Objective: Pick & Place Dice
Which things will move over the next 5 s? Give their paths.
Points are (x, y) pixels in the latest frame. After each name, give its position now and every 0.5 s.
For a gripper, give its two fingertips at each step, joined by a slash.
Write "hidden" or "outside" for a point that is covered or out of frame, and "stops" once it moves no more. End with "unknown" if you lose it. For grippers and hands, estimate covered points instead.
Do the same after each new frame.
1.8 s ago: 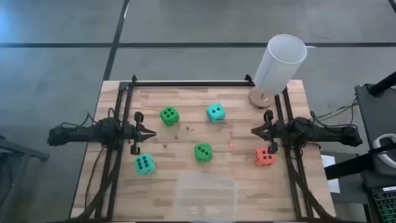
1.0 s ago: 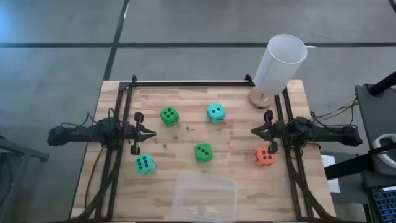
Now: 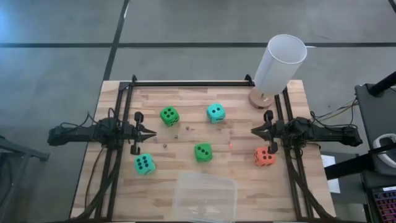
robot's right gripper: (251, 132)/(251, 131) (255, 132)/(254, 131) (274, 127)/(274, 126) (281, 110)/(281, 108) (265, 111)/(265, 109) (255, 114)/(255, 112) (247, 114)/(247, 113) (240, 115)/(240, 114) stops

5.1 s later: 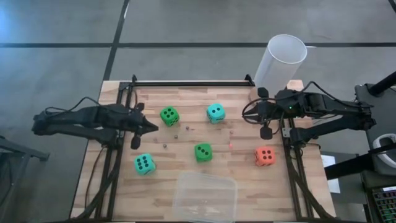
robot's right gripper: (242, 117)/(242, 116) (241, 117)/(241, 116) (241, 120)/(240, 114) (241, 121)/(240, 113) (241, 120)/(241, 114) (241, 120)/(240, 114) (241, 120)/(241, 114) (243, 122)/(243, 114) (247, 133)/(246, 118) (258, 144)/(257, 127) (258, 150)/(257, 134)

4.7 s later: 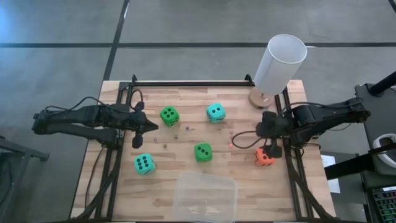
robot's right gripper: (260, 148)/(259, 132) (257, 150)/(256, 134) (258, 150)/(257, 134) (264, 153)/(262, 137) (267, 158)/(265, 142) (268, 160)/(267, 144) stops

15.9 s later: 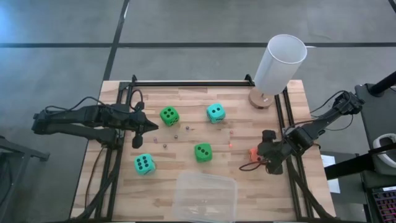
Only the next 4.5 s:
large orange die: (259, 155) (252, 153) (241, 156) (228, 173) (222, 187) stops
robot's left gripper: (158, 127)/(158, 128) (158, 127)/(158, 128) (158, 127)/(158, 128) (158, 127)/(158, 128) (158, 127)/(158, 128) (158, 134)/(157, 136) (157, 140)/(156, 142) stops
robot's right gripper: (260, 163)/(258, 148) (256, 162)/(253, 145) (246, 165)/(242, 146) (231, 186)/(225, 166) (229, 198)/(222, 179) stops

